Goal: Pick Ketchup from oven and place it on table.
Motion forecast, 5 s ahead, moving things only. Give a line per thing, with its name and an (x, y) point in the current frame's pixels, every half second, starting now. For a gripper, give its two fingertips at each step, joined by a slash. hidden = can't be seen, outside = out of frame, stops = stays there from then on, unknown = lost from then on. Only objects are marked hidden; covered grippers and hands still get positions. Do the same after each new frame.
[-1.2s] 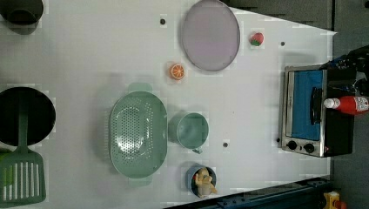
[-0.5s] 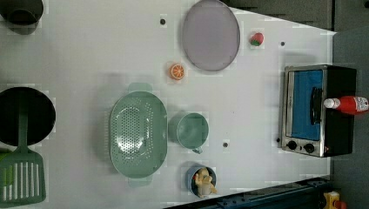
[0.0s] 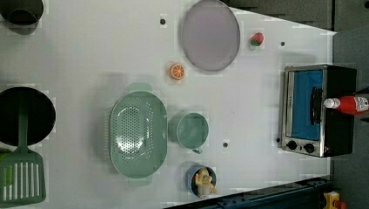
red ketchup bottle: (350, 104) (350, 104) (350, 104) (356, 93) (361, 83) (364, 74) (305, 83) (260, 91) (248, 100) (237, 100) (228, 98)
black two-finger gripper: (363, 94)/(363, 118) outside (359, 98)/(360, 112) outside outside outside outside (264, 76)/(279, 94) (254, 88)/(266, 105) (253, 86)/(266, 105) (272, 74)/(285, 96)

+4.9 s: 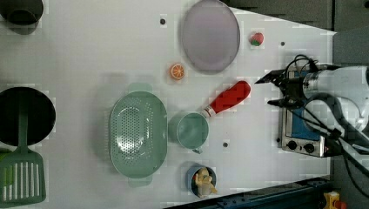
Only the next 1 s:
black two-finger gripper: (255, 83)/(268, 103) (325, 49)/(339, 76) (342, 57)/(354, 85)

